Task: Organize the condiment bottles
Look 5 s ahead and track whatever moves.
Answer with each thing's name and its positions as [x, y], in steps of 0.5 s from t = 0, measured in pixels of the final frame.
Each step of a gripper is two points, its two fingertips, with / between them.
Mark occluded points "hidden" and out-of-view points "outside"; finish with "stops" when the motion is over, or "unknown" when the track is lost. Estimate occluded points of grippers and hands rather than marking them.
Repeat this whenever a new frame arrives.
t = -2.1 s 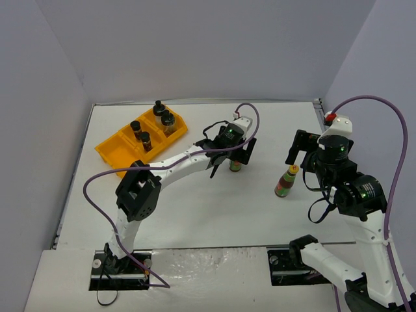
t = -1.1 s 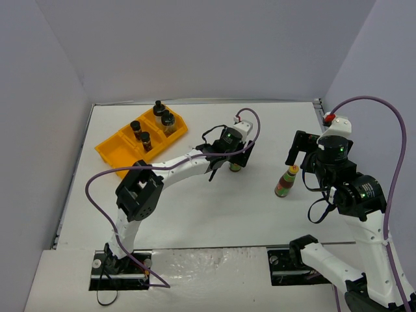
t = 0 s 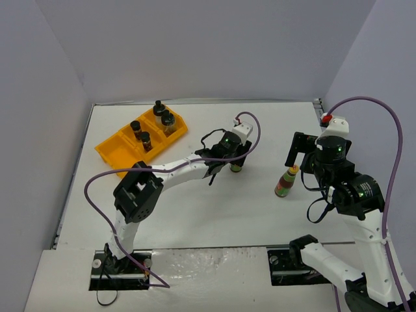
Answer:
yellow-capped sauce bottle: [238, 157] [234, 158] [223, 150] [179, 135] [144, 133] [116, 136] [113, 138] [112, 145] stops
robot's left gripper: [238, 151]/[246, 155] [234, 153]/[242, 157] [225, 146]/[234, 150] [173, 127]/[183, 129] [122, 125]/[132, 124] [110, 131]/[119, 128] [106, 132]/[115, 129] [104, 142]/[113, 139] [104, 140]/[113, 136] [102, 139]/[115, 133] [94, 138]/[110, 129]
robot's right gripper: [290, 153]/[319, 157] [290, 154]/[319, 158] [290, 154]/[319, 159] [286, 152]/[315, 156] [280, 149]/[308, 152] [277, 148]/[304, 151] [275, 149]/[302, 151] [276, 149]/[303, 152] stops

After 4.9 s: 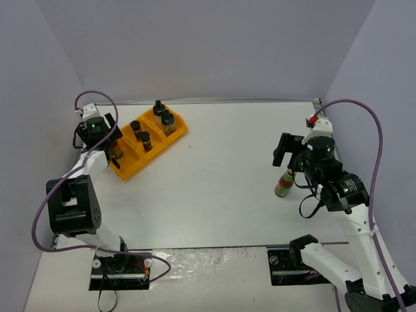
robot's left gripper: [97, 138]/[113, 129] [90, 142]/[107, 131] [96, 147]/[115, 137] [205, 158]/[227, 166] [266, 167]/[283, 181] [281, 166]/[297, 181] [286, 165]/[301, 180] [287, 166]/[302, 180] [289, 170]/[302, 183] [289, 171]/[301, 183] [295, 171]/[300, 176]
robot's right gripper: [275, 152]/[301, 154] [275, 152]/[301, 155] [279, 155]/[306, 159] [285, 142]/[313, 149] [302, 132]/[330, 144] [303, 133]/[331, 144] [304, 134]/[332, 146] [305, 135]/[333, 147] stops

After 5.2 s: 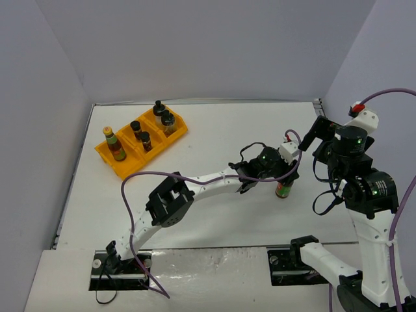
yellow-capped sauce bottle: [287, 183] [278, 182] [266, 182] [245, 174] [209, 155] [162, 141] [137, 145] [127, 144] [123, 148] [122, 152] [122, 154]
robot's left gripper: [295, 171]/[300, 176] [286, 172]/[292, 177] [273, 174]/[278, 180] [252, 161]/[259, 166] [211, 143]/[218, 147] [158, 125]/[167, 126] [133, 132]/[140, 132] [121, 131]/[129, 130] [117, 134]/[124, 133] [117, 142]/[124, 140] [117, 142]/[124, 141]
robot's right gripper: [306, 137]/[334, 149] [307, 137]/[335, 149] [306, 138]/[335, 150] [304, 139]/[332, 151] [301, 140]/[328, 151] [295, 138]/[321, 148] [289, 140]/[316, 149] [286, 142]/[312, 150] [283, 144]/[308, 152] stops

